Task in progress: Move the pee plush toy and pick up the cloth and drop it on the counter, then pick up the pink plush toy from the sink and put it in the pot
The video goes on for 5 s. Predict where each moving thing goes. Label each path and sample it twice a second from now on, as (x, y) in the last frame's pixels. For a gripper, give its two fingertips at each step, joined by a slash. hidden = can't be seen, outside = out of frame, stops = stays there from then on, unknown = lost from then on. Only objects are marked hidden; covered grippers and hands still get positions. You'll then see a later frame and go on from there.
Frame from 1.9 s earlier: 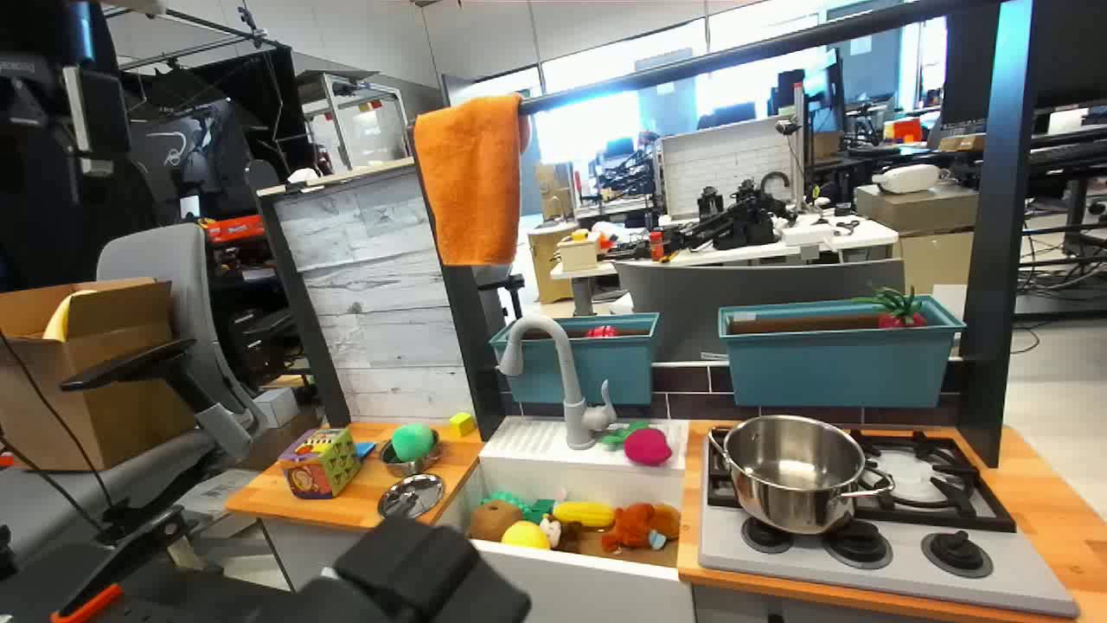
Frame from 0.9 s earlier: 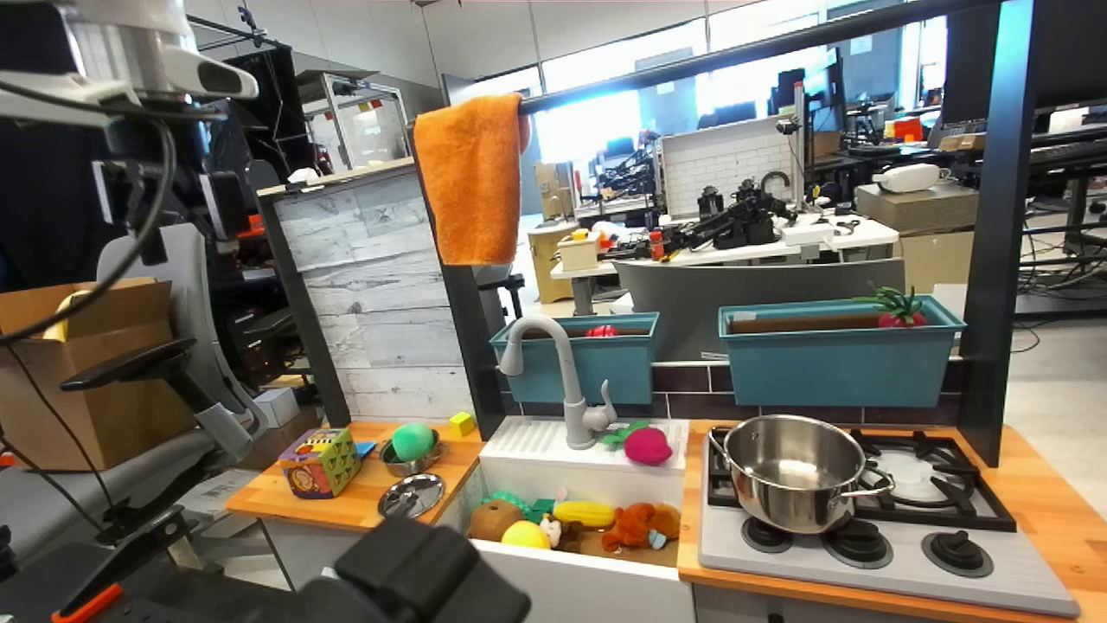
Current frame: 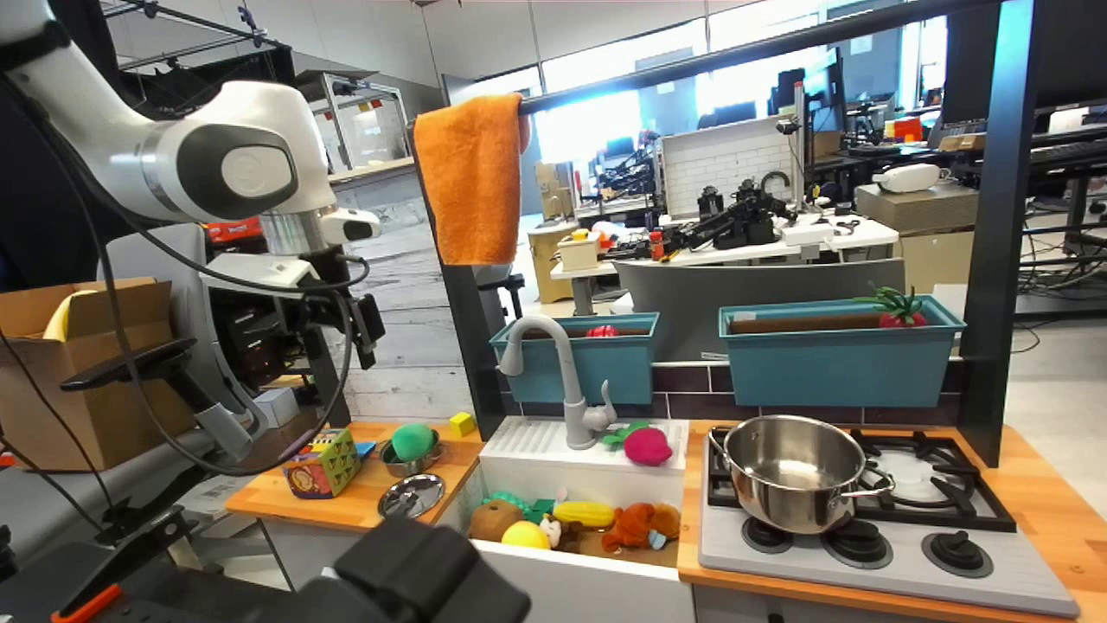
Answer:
green pea plush toy: (412, 443) (412, 443) (412, 443) (411, 443) (411, 441) (410, 440) (391, 421) (378, 411) (369, 409) (377, 418) (355, 424)
gripper: (367, 364)/(318, 357) (404, 390)/(359, 384) (418, 418)/(375, 412) (430, 432)/(388, 428) (423, 436)/(402, 434) (415, 433)/(407, 432) (395, 417)/(387, 416) (382, 407)/(373, 407) (372, 405)/(361, 406) (394, 395)/(360, 398) (394, 389)/(350, 392)

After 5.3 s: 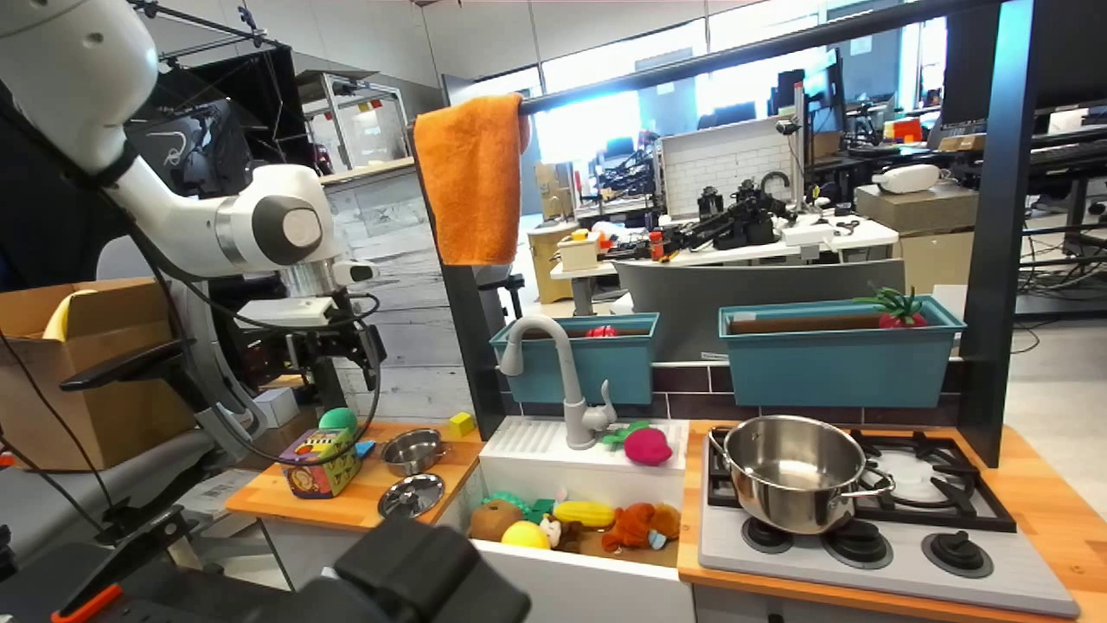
orange cloth: (470, 178) (470, 178) (470, 178) (470, 178) (470, 178) (470, 178) (470, 179) (467, 182) (463, 182) (452, 184) (439, 186)
gripper: (373, 387)/(327, 389) (365, 365)/(318, 358) (390, 261)/(343, 251) (370, 133)/(324, 124) (513, 68)/(469, 54) (573, 118)/(535, 98) (543, 134)/(506, 114) (519, 145)/(487, 128) (506, 149)/(493, 142) (490, 158)/(471, 147) (480, 152)/(445, 132)

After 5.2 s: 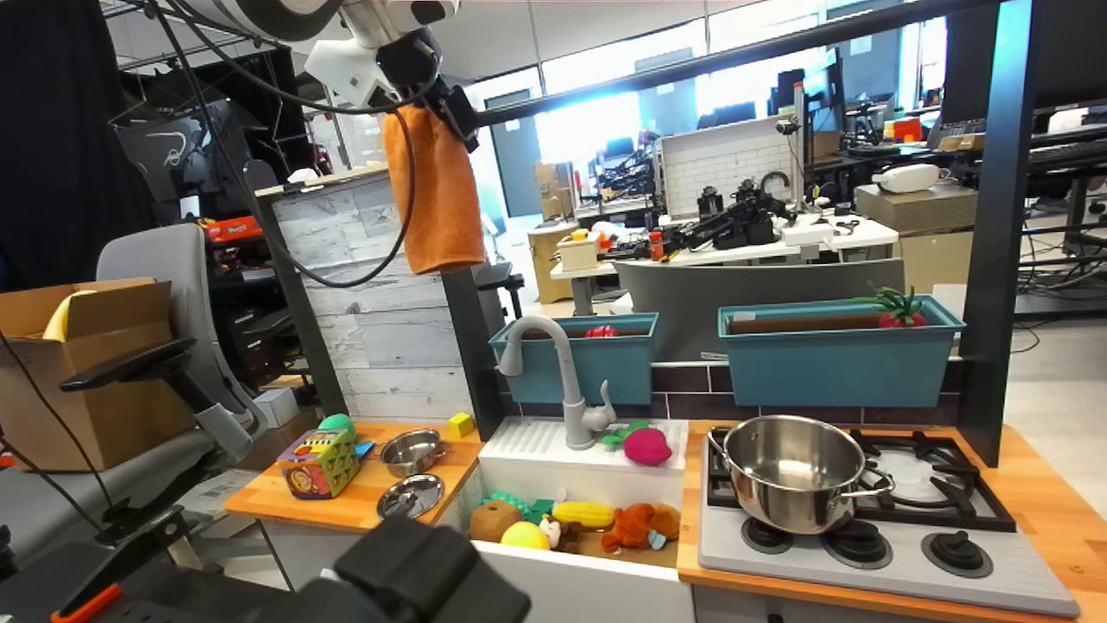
orange cloth: (434, 187) (432, 187) (427, 190) (440, 291) (453, 391) (464, 471) stops
gripper: (472, 149)/(440, 130) (460, 146)/(439, 130) (464, 151)/(434, 128) (457, 156)/(421, 131) (380, 274)/(354, 260) (390, 303)/(349, 286) (476, 304)/(439, 283) (528, 327)/(495, 303) (556, 370)/(527, 342) (592, 399)/(567, 365) (604, 390)/(579, 358)

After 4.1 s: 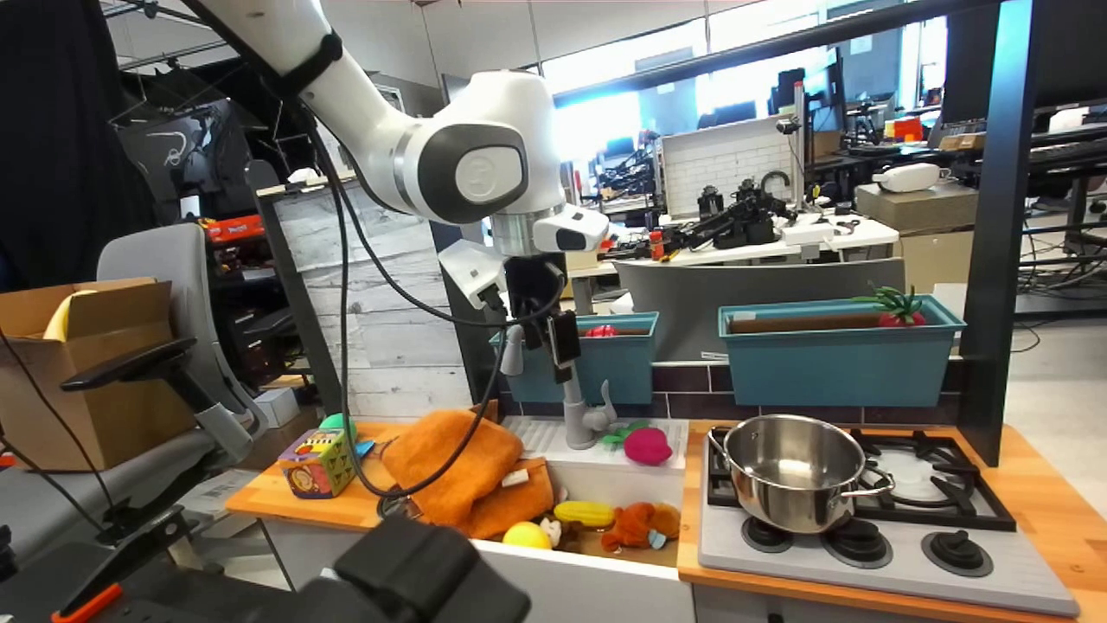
gripper: (563, 379)/(535, 350) (601, 402)/(576, 368) (601, 389)/(576, 358) (607, 398)/(580, 367) (621, 404)/(590, 369) (671, 448)/(633, 402) (668, 465)/(630, 416) (642, 456)/(607, 412) (659, 461)/(624, 418) (665, 471)/(637, 434) (662, 466)/(653, 453)

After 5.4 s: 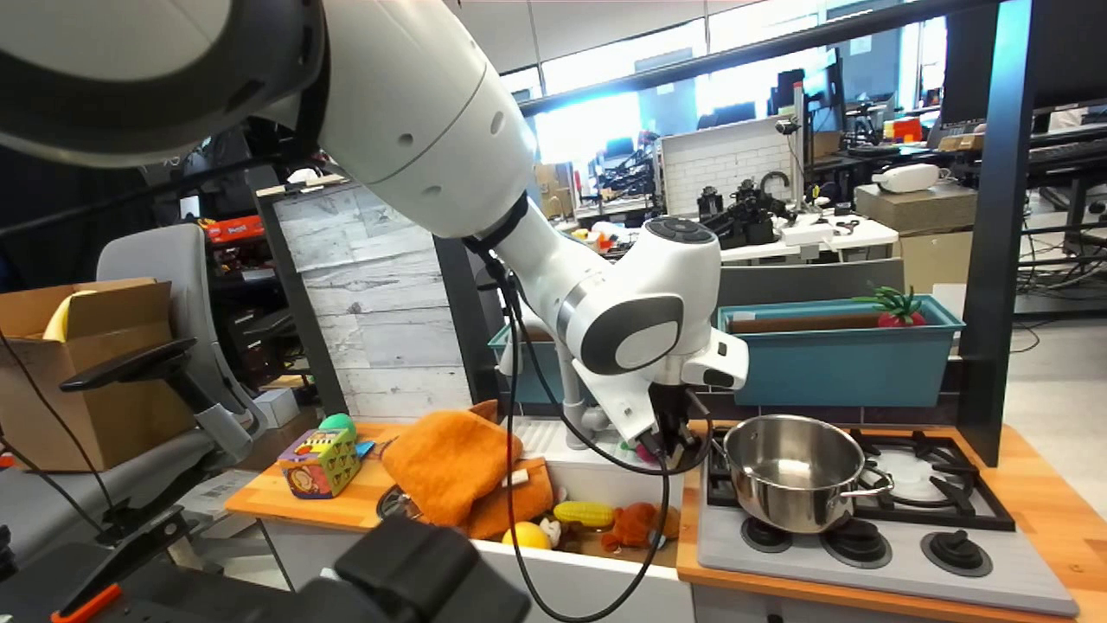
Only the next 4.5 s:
pink plush radish with green leaves: (650, 447) (654, 442) (642, 420) (633, 433) hidden hidden hidden hidden (797, 451) (794, 471)
gripper: (660, 456)/(655, 451) (663, 457)/(658, 451) (657, 422)/(652, 415) (657, 451)/(653, 441) (719, 457)/(718, 446) (789, 409)/(789, 398) (801, 394)/(802, 384) (790, 411)/(793, 376) (788, 428)/(793, 352) (784, 424)/(789, 347)

